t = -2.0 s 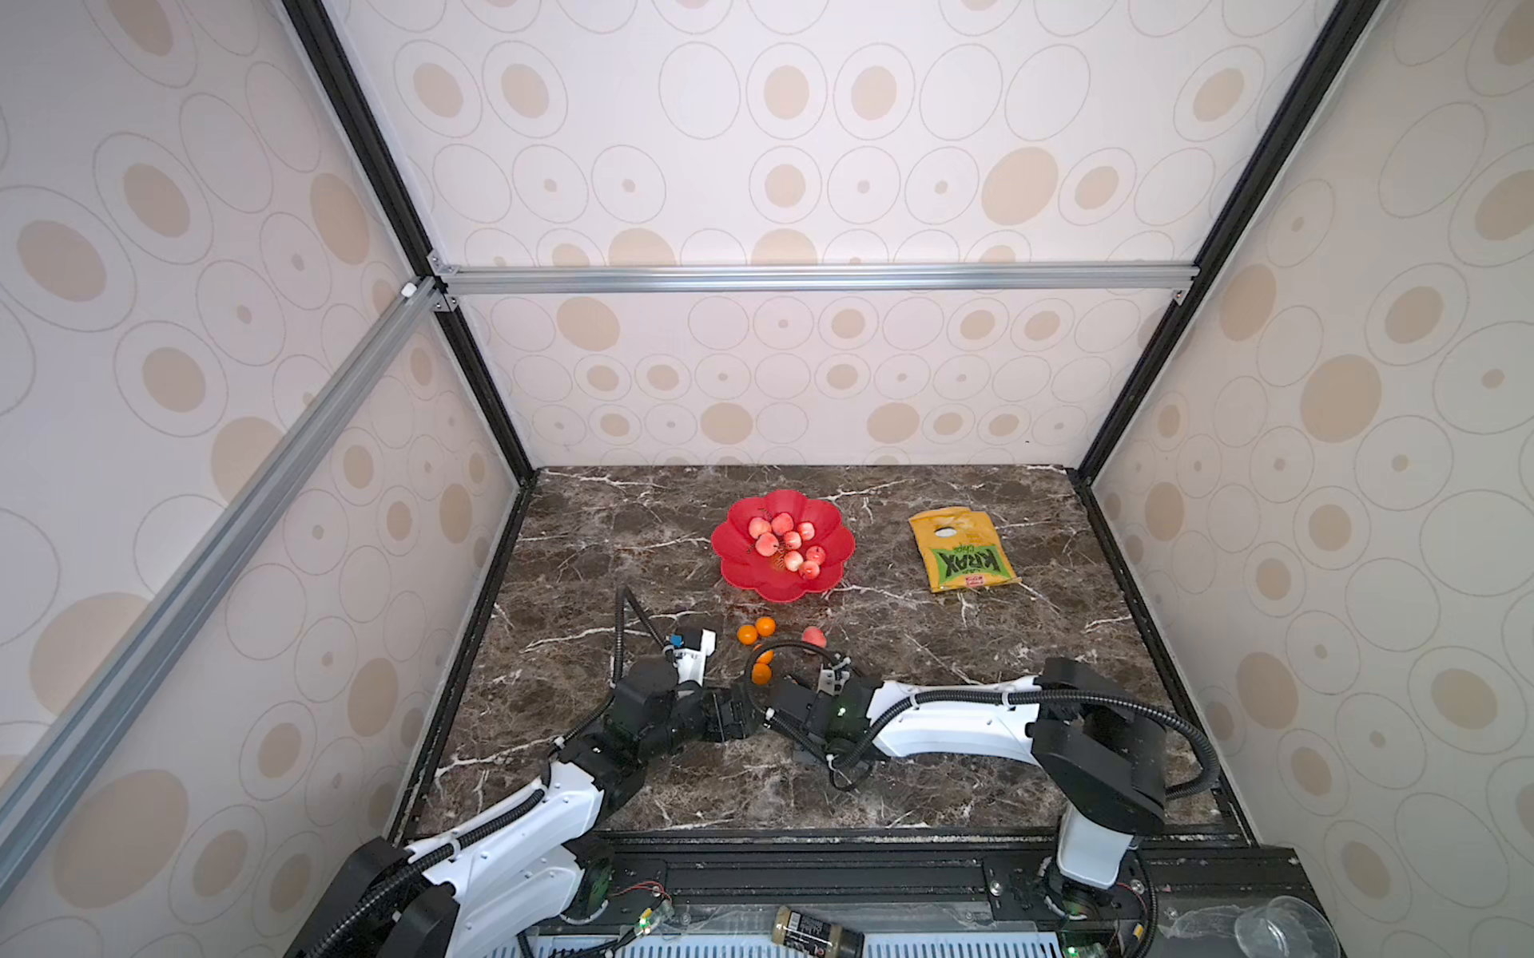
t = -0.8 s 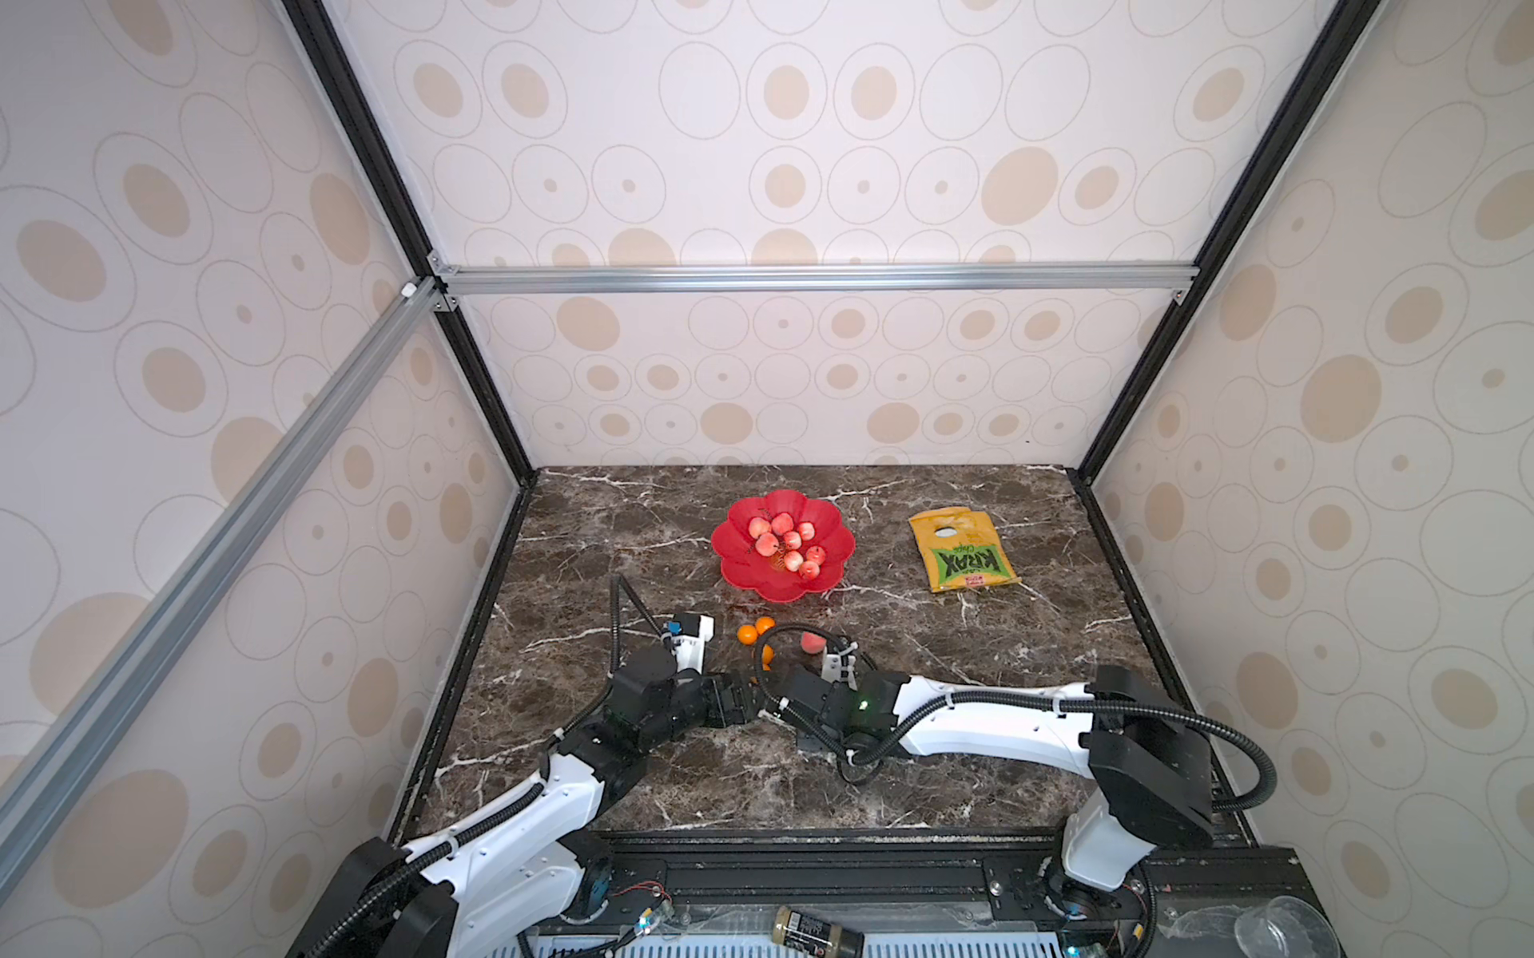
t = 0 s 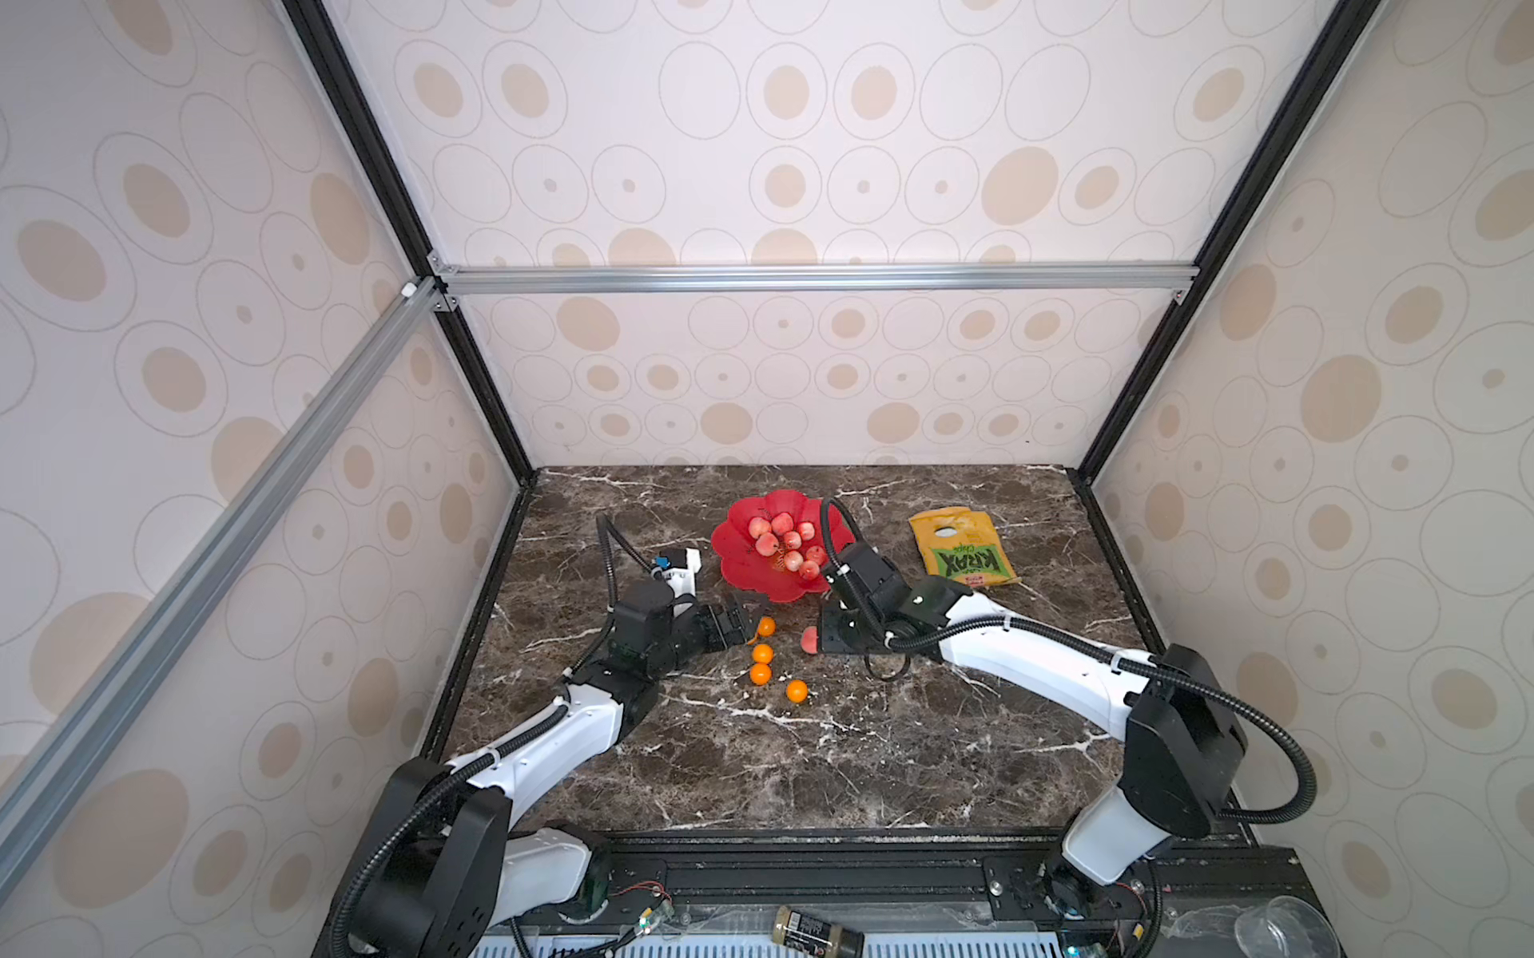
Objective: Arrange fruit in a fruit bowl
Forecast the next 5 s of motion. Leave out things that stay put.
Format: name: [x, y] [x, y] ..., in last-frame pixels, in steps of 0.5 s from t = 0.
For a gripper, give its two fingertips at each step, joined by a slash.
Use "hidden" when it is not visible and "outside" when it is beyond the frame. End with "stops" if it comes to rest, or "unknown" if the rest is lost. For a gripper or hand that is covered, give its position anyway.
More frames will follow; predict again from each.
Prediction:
left gripper: [753, 596]/[765, 630] [745, 566]/[757, 598] [738, 549]/[750, 580] [733, 545]/[745, 576] [729, 541]/[741, 572] [727, 537]/[739, 568] [726, 536]/[738, 568] [726, 538]/[738, 569] [729, 541]/[740, 572] [743, 556]/[752, 588] [771, 595]/[776, 629]
right gripper: [820, 649]/[820, 630] [793, 602]/[793, 583] [766, 574]/[766, 555] [747, 560]/[747, 543] [742, 555]/[742, 538] [743, 553]/[743, 537] [743, 555]/[742, 535] [748, 551]/[744, 530] [759, 544]/[753, 522] [782, 562]/[775, 540] [823, 603]/[817, 581]

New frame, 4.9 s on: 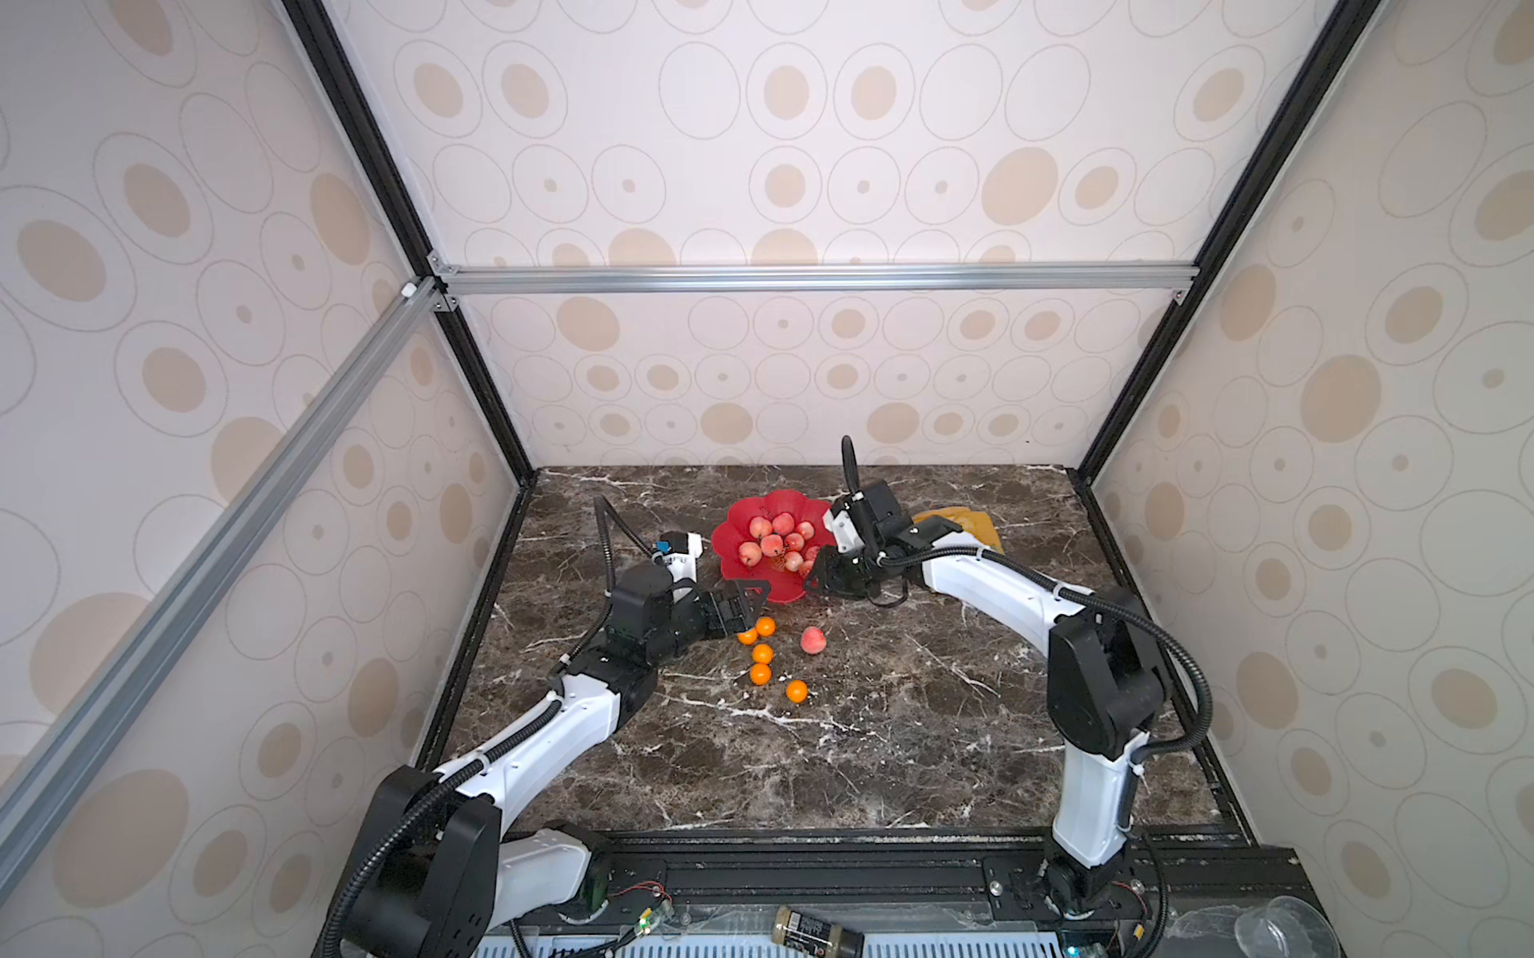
left gripper: [762, 584]/[769, 618] [794, 623]/[794, 658] [801, 627]/[802, 663] [794, 616]/[797, 651] [787, 604]/[792, 640] [778, 599]/[785, 634] [772, 597]/[781, 633] [766, 596]/[776, 632] stops
right gripper: [817, 592]/[810, 570] [838, 634]/[835, 613] [847, 640]/[844, 619] [841, 645]/[836, 622] [835, 649]/[828, 625] [828, 649]/[821, 625] [822, 650]/[815, 626] [817, 651]/[810, 627] [817, 654]/[812, 631] [822, 653]/[817, 631] [826, 627]/[821, 604]

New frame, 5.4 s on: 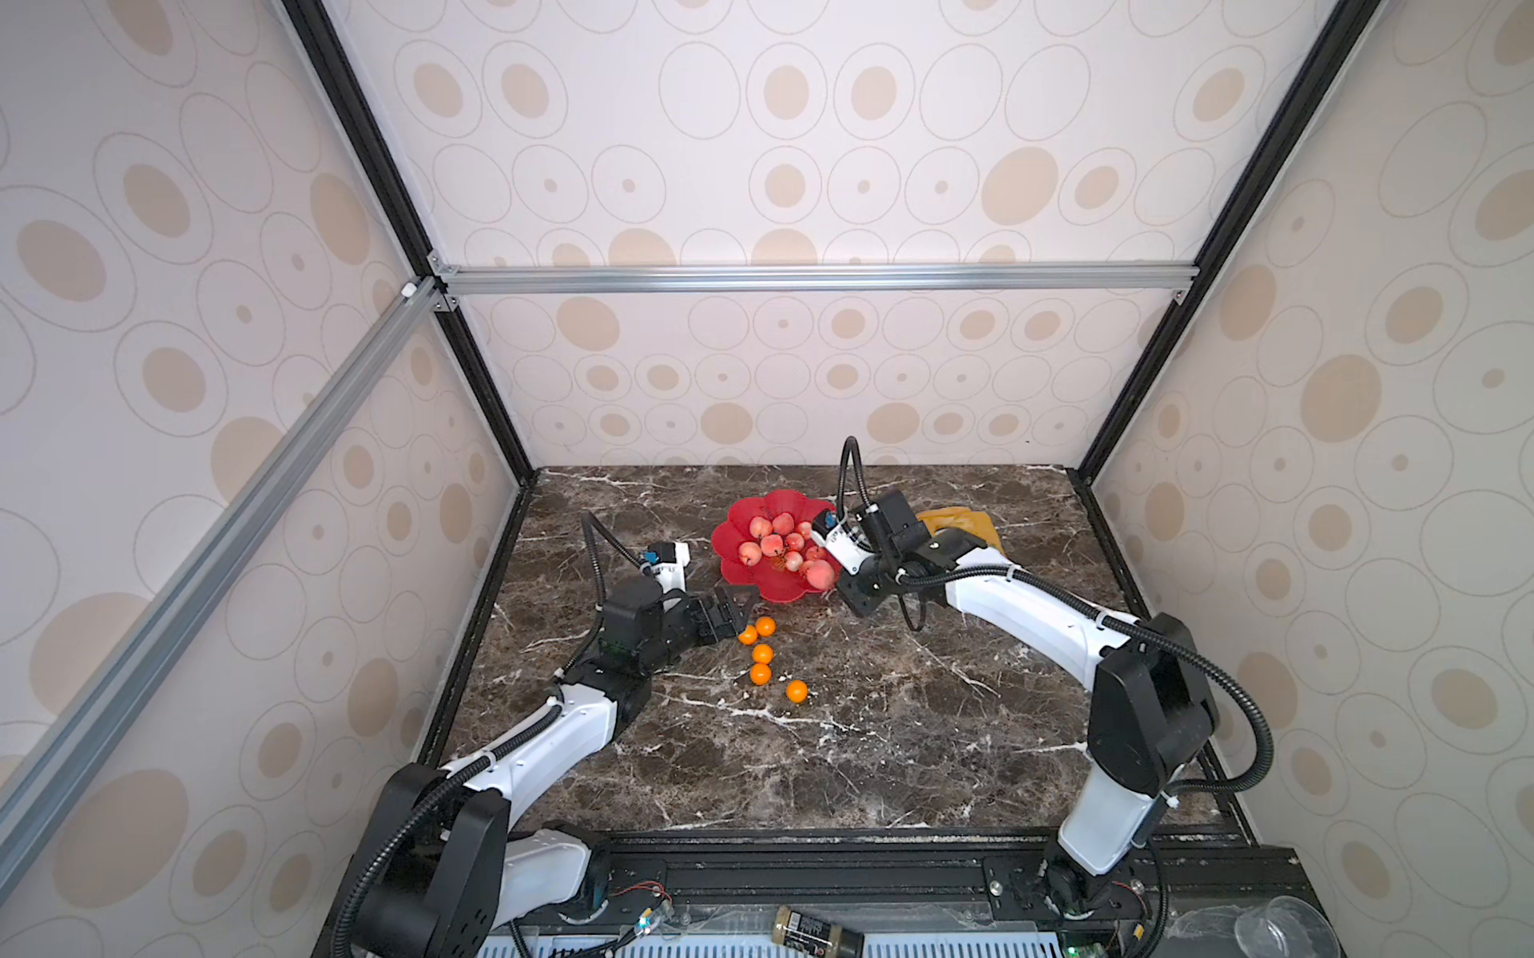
pink peach: [820, 575] [798, 554] [787, 553] [778, 555] stops
left gripper: [753, 587]/[762, 623] [745, 566]/[756, 599] [744, 554]/[756, 586] [743, 545]/[753, 577] [743, 544]/[753, 575] [743, 544]/[753, 575] [743, 544]/[753, 575] [743, 544]/[753, 575] [741, 540]/[751, 572] [741, 553]/[750, 586] [752, 594]/[760, 629]
right gripper: [825, 587]/[822, 563] [802, 567]/[801, 543] [789, 567]/[788, 543] [781, 570]/[778, 546] [777, 571]/[775, 547] [774, 572]/[774, 548] [772, 575]/[772, 551] [772, 577]/[772, 548] [775, 569]/[773, 542] [791, 577]/[789, 552] [812, 623]/[807, 599]

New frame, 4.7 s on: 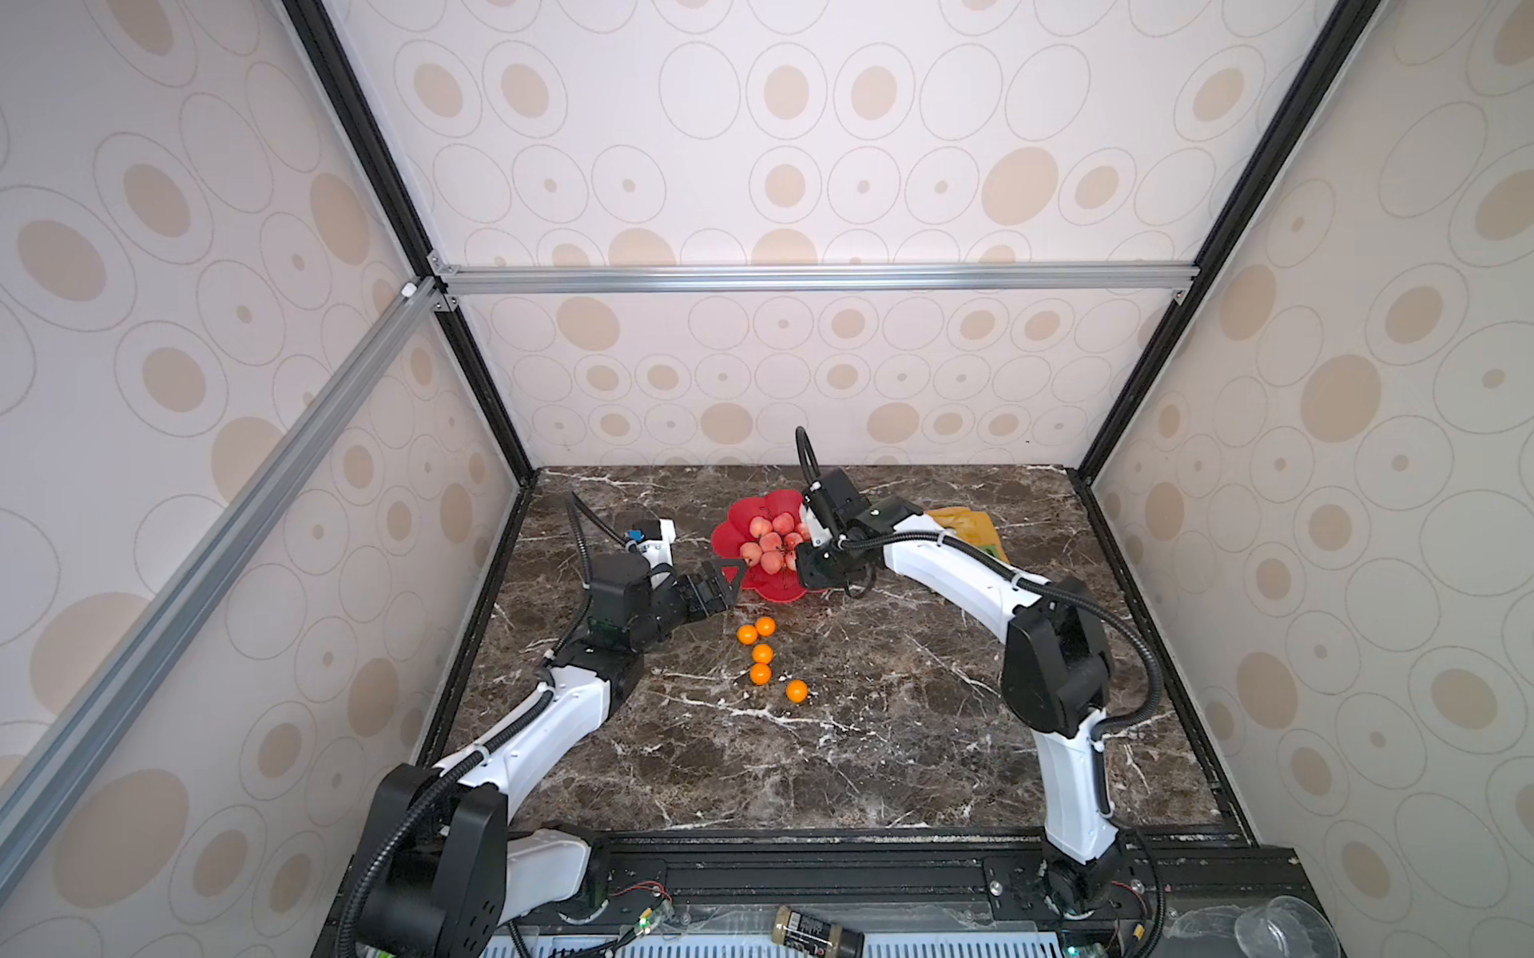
left gripper: [741, 563]/[750, 596] [760, 616]/[767, 651] [772, 659]/[777, 695] [769, 666]/[775, 702] [767, 671]/[774, 707] [767, 671]/[774, 707] [767, 671]/[774, 707] [767, 669]/[774, 705] [767, 664]/[774, 700] [763, 639]/[771, 675] [757, 604]/[766, 638]
right gripper: [801, 584]/[798, 560] [820, 649]/[813, 625] [805, 690]/[796, 668] [802, 697]/[791, 676] [798, 701]/[788, 681] [798, 699]/[786, 683] [798, 699]/[786, 684] [798, 699]/[786, 685] [802, 695]/[791, 681] [805, 664]/[793, 650] [803, 617]/[791, 603]

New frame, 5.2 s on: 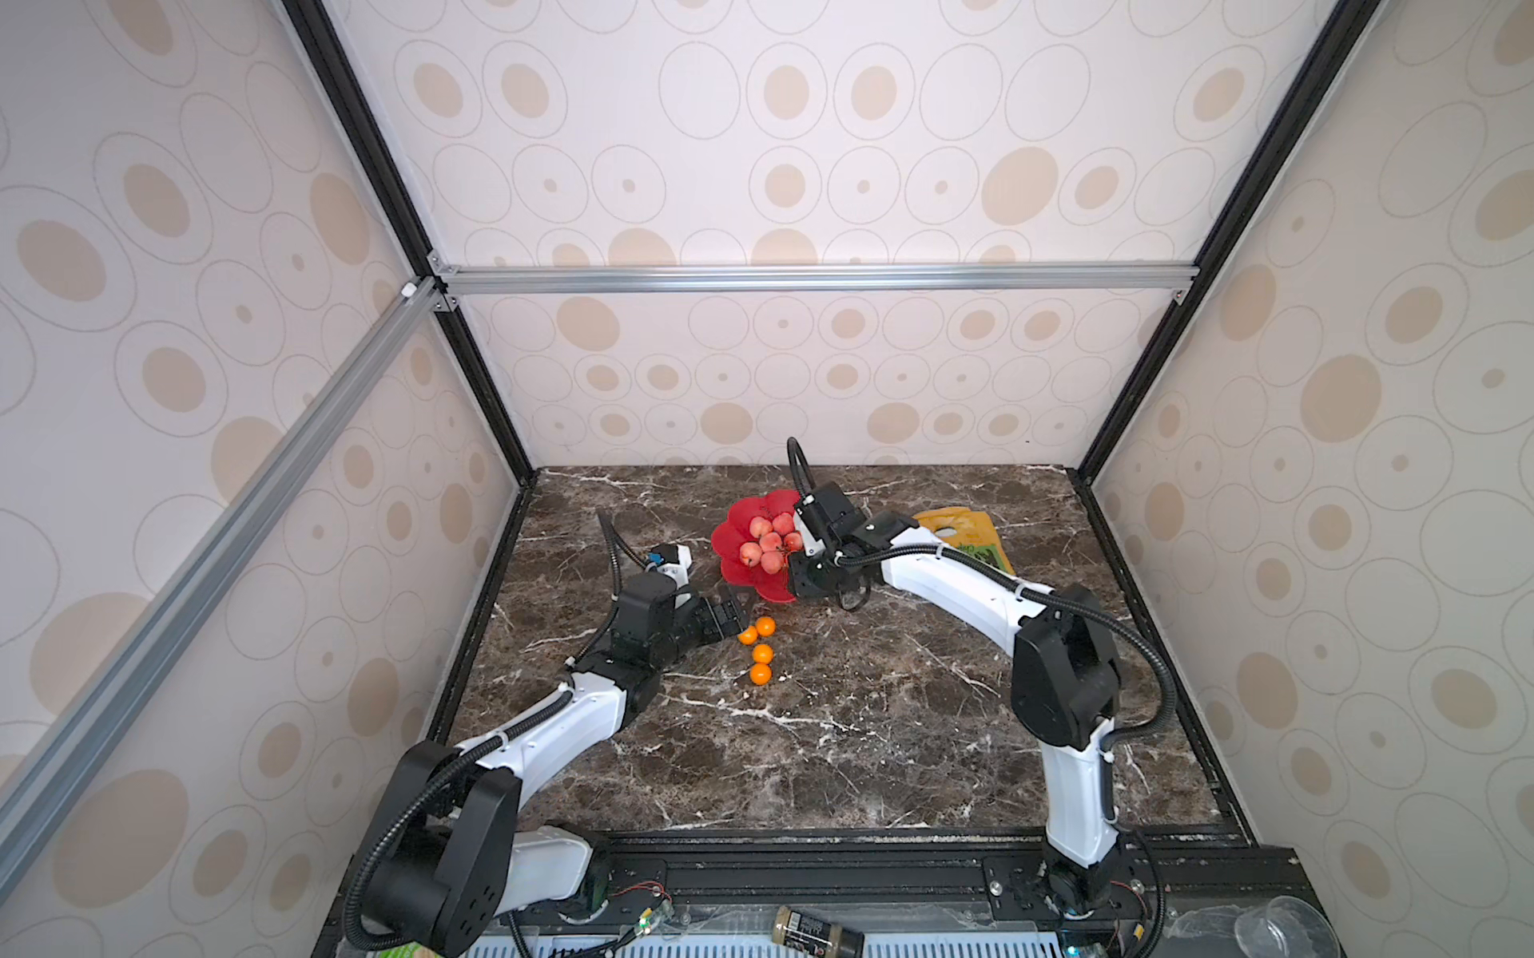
left gripper: [755, 589]/[765, 623] [758, 562]/[767, 596] [756, 559]/[766, 593] [758, 560]/[768, 594] [759, 560]/[769, 594] [760, 560]/[769, 594] [760, 560]/[769, 594] [745, 575]/[755, 608] [730, 608]/[739, 642] [727, 643]/[736, 677] [729, 654]/[738, 687]
right gripper: [803, 599]/[791, 584] [787, 587]/[775, 572] [784, 587]/[772, 572] [785, 587]/[773, 572] [788, 587]/[775, 572] [789, 587]/[776, 572] [791, 587]/[774, 570] [801, 592]/[783, 575] [808, 623]/[789, 606] [788, 665]/[770, 648] [772, 679]/[754, 662]

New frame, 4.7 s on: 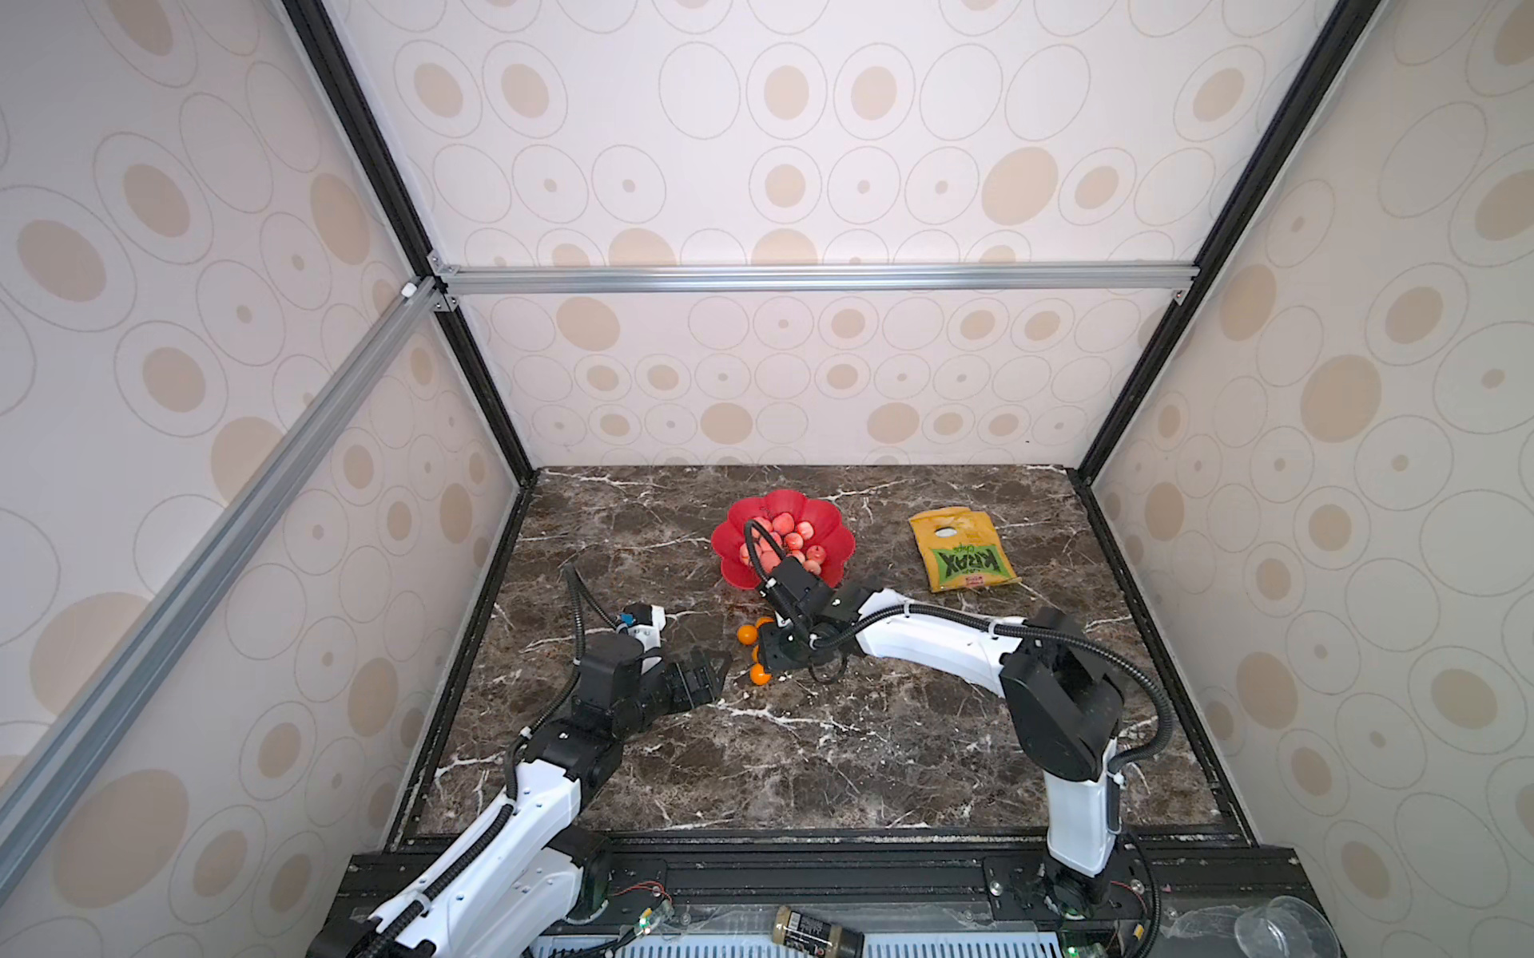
left gripper: [729, 654]/[738, 687] [729, 654]/[738, 687] [729, 654]/[738, 687] [729, 654]/[738, 687] [729, 654]/[738, 687] [729, 654]/[738, 687] [729, 654]/[738, 687] [730, 652]/[740, 686] [736, 634]/[746, 668] [745, 606]/[755, 639] [752, 584]/[762, 617]
right gripper: [777, 675]/[760, 659] [769, 681]/[750, 665] [763, 683]/[744, 668] [762, 684]/[743, 670] [762, 685]/[744, 672] [762, 685]/[747, 673] [762, 685]/[748, 673] [772, 691]/[758, 679] [792, 677]/[778, 665] [815, 647]/[801, 635] [800, 609]/[785, 597]

